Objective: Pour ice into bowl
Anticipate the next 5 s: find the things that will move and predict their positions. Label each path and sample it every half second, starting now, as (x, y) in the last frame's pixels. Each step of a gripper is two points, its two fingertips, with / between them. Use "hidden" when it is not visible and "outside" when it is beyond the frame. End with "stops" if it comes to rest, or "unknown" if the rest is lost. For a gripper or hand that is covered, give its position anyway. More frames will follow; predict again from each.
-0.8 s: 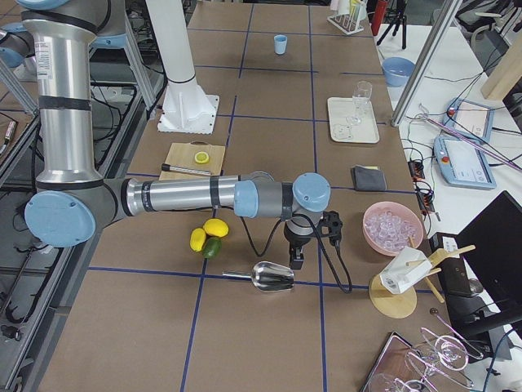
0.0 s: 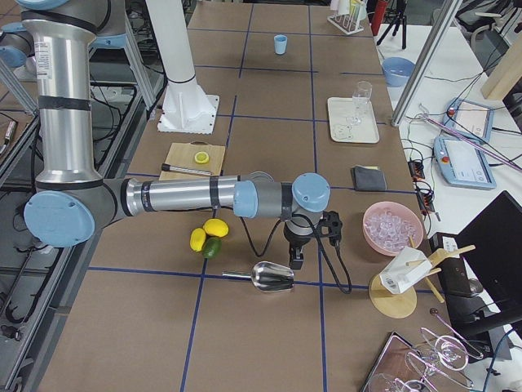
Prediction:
small light green bowl: hidden hidden hidden (282, 202) (282, 202) (282, 202) (282, 202) (280, 201) (278, 173) (275, 135) (274, 104)
robot's right gripper: (292, 235)/(293, 263) (292, 232)/(293, 260) (286, 209)/(289, 234) (285, 194)/(285, 215) (280, 196)/(280, 216) (277, 200)/(277, 218) (276, 205)/(277, 222) (276, 214)/(276, 216) (280, 190)/(280, 191) (280, 145)/(279, 146) (270, 108)/(270, 109)

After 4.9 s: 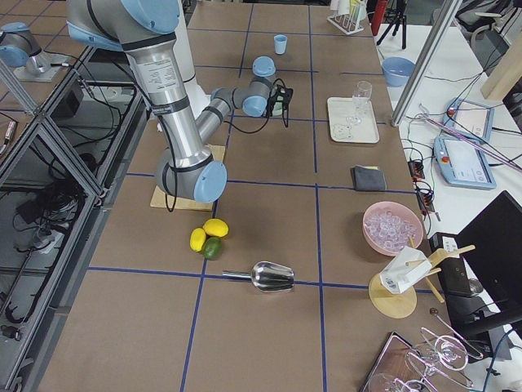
robot's left gripper: outside outside outside outside outside outside (301, 4)/(297, 9) (290, 21)/(288, 27) (276, 29)/(276, 35) (267, 34)/(268, 40) (269, 35)/(268, 42)
robot's right gripper: (270, 114)/(270, 115) (271, 101)/(271, 102) (268, 102)/(268, 103) (267, 104)/(267, 105) (269, 102)/(266, 107) (273, 92)/(266, 104) (285, 89)/(276, 104) (289, 107)/(281, 124) stops

